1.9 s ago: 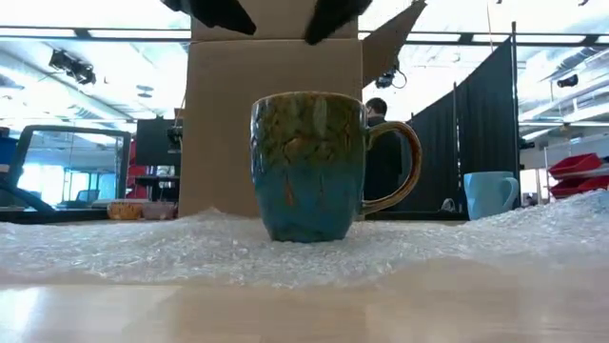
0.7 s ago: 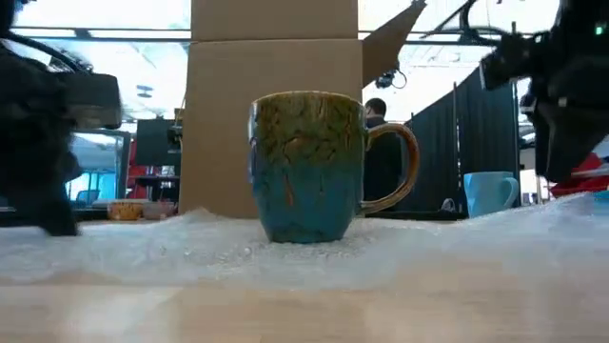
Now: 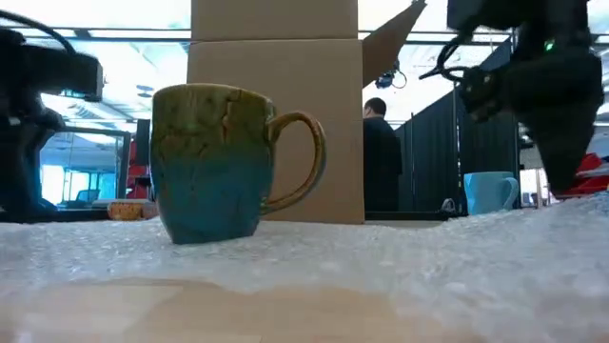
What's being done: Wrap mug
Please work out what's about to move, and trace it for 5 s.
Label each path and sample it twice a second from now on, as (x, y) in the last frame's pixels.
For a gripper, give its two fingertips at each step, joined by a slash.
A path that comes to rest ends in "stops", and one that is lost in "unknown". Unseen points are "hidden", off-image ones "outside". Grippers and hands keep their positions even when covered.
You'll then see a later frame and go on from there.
green and blue glazed mug: (222, 162) (222, 162) (222, 162) (222, 162) (214, 160) (184, 154) (187, 155) (209, 156) (255, 159) stops
bubble wrap sheet: (309, 254) (312, 253) (315, 249) (324, 228) (342, 204) (338, 203) (331, 203) (314, 204) (353, 206) (360, 200) (360, 196)
left gripper: (27, 224)/(17, 223) (60, 231)/(41, 231) (90, 227)/(61, 229) (98, 184)/(62, 195) (96, 172)/(50, 186) (97, 133)/(19, 176) (103, 144)/(68, 215) (96, 153)/(47, 226) (117, 137)/(87, 202) (185, 89)/(173, 104) (228, 61)/(203, 74)
right gripper: (556, 192)/(564, 191) (542, 205)/(558, 216) (519, 208)/(542, 226) (463, 167)/(490, 168) (418, 101)/(465, 99) (370, 65)/(441, 65) (368, 66)/(435, 68) (407, 94)/(449, 91) (429, 104)/(464, 104) (389, 59)/(452, 65) (367, 49)/(433, 62)

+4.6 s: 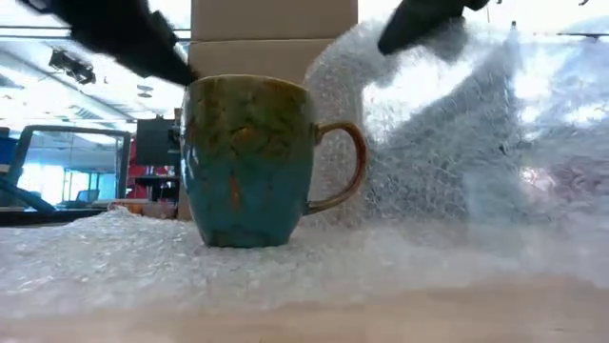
bubble wrap sheet: (362, 198) (360, 196) (358, 193) (357, 191) (357, 191) (354, 193) (354, 196) (356, 192) (353, 188) (356, 189) (358, 192)
left gripper: (199, 79)/(190, 85) (235, 57)/(206, 71) (272, 34)/(222, 57) (308, 11)/(238, 43) (309, 20)/(238, 47) (326, 14)/(253, 64) (336, 38)/(256, 75) (328, 65)/(254, 88) (328, 70)/(250, 92) (324, 73)/(247, 96) (318, 81)/(242, 102)
right gripper: (382, 50)/(449, 57) (363, 48)/(429, 63) (344, 46)/(409, 69) (325, 44)/(388, 74) (326, 46)/(388, 76) (326, 45)/(385, 76) (333, 52)/(385, 78) (349, 34)/(386, 57) (445, 15)/(419, 34) (531, 10)/(515, 34) (583, 13)/(578, 40)

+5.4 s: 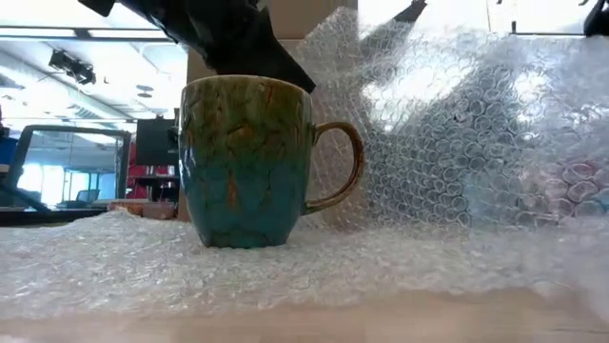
bubble wrap sheet: (358, 195) (357, 192) (350, 183) (342, 176) (333, 176) (334, 176) (311, 181) (292, 186) (287, 187) (283, 188) (288, 188)
left gripper: (314, 88)/(239, 108) (315, 84)/(239, 106) (298, 63)/(226, 80) (281, 43)/(214, 59) (271, 35)/(208, 59) (270, 49)/(204, 67) (275, 69)/(199, 83) (282, 81)/(201, 96) (285, 89)/(207, 103) (288, 97)/(213, 110) (287, 97)/(212, 110)
right gripper: (587, 32)/(604, 55) (546, 29)/(577, 78) (557, 31)/(583, 76) (552, 31)/(571, 69) (498, 15)/(506, 40) (520, 11)/(510, 24) (496, 16)/(492, 20) outside outside outside outside

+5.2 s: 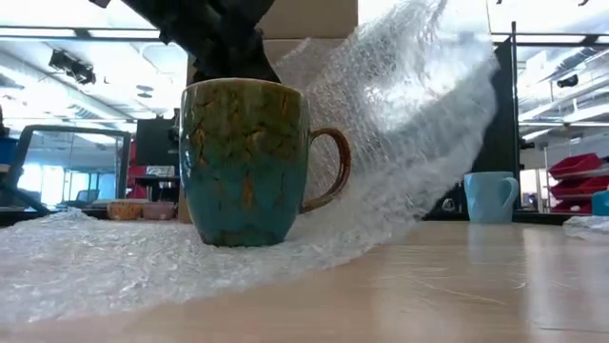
bubble wrap sheet: (290, 189) (308, 189) (323, 189) (333, 180) (335, 174) (335, 172) (333, 170) (333, 170) (316, 167) (295, 164) (281, 168)
left gripper: (285, 97)/(211, 110) (282, 91)/(204, 105) (277, 80)/(195, 93) (283, 63)/(196, 84) (287, 43)/(204, 71) (282, 41)/(202, 69) (279, 35)/(200, 65) (278, 33)/(200, 64) (271, 31)/(201, 66) (262, 28)/(202, 68) (244, 29)/(188, 66)
right gripper: outside outside outside outside outside (509, 20)/(528, 47) (516, 14)/(534, 34) (516, 12)/(542, 37) (495, 8)/(522, 30) (468, 4)/(495, 19) (462, 0)/(481, 11)

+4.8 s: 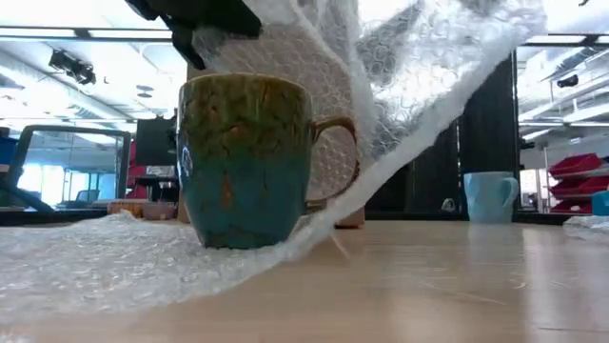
green and blue glazed mug: (252, 159) (253, 159) (253, 159) (253, 159) (252, 159) (252, 158) (251, 158) (250, 158) (250, 157) (251, 157) (306, 157)
bubble wrap sheet: (287, 165) (275, 171) (263, 178) (252, 180) (243, 177) (235, 175) (222, 170) (207, 163) (192, 156) (187, 153) (247, 183)
left gripper: (261, 30)/(201, 69) (226, 28)/(175, 62) (191, 27)/(149, 56) (185, 30)/(146, 57) (205, 36)/(165, 64) (226, 43)/(184, 71) (229, 45)/(189, 71) (214, 43)/(181, 65) (199, 41)/(174, 59) (132, 36)/(102, 64) (210, 118)/(196, 133)
right gripper: (462, 0)/(481, 11) outside outside outside outside (262, 14)/(271, 19) (256, 23)/(266, 28) (246, 41)/(256, 46) (236, 58)/(246, 64) (243, 71)/(253, 78) (300, 89)/(311, 94)

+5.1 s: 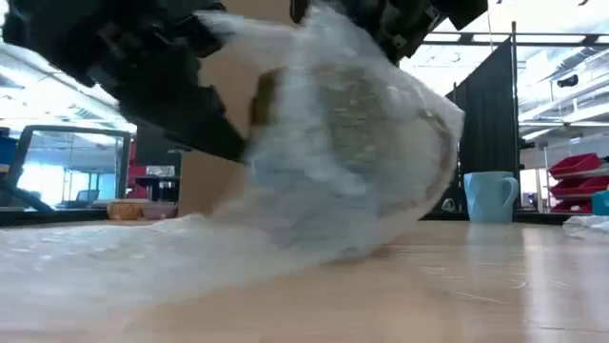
green and blue glazed mug: (328, 157) (376, 157) (388, 157) (385, 158) (385, 158) (385, 158) (391, 157) (401, 157) (403, 156) (406, 155) (409, 154)
bubble wrap sheet: (271, 195) (303, 217) (315, 216) (319, 212) (319, 211) (320, 212) (319, 209) (326, 208) (330, 208) stops
left gripper: (251, 152)/(245, 160) (310, 162)/(303, 171) (317, 154)/(311, 165) (313, 159)/(308, 170) (313, 159)/(308, 170) (313, 159)/(308, 170) (318, 154)/(314, 164) (323, 150)/(318, 161) (324, 150)/(320, 161) (327, 147)/(322, 158) (329, 147)/(324, 158)
right gripper: (322, 95)/(333, 99) (364, 107)/(375, 109) (372, 90)/(384, 92) (366, 65)/(381, 67) (374, 46)/(390, 48) (364, 72)/(384, 74) (381, 109)/(398, 111) (375, 90)/(400, 92) (393, 59)/(421, 65) (411, 81)/(436, 88) (409, 107)/(428, 111)

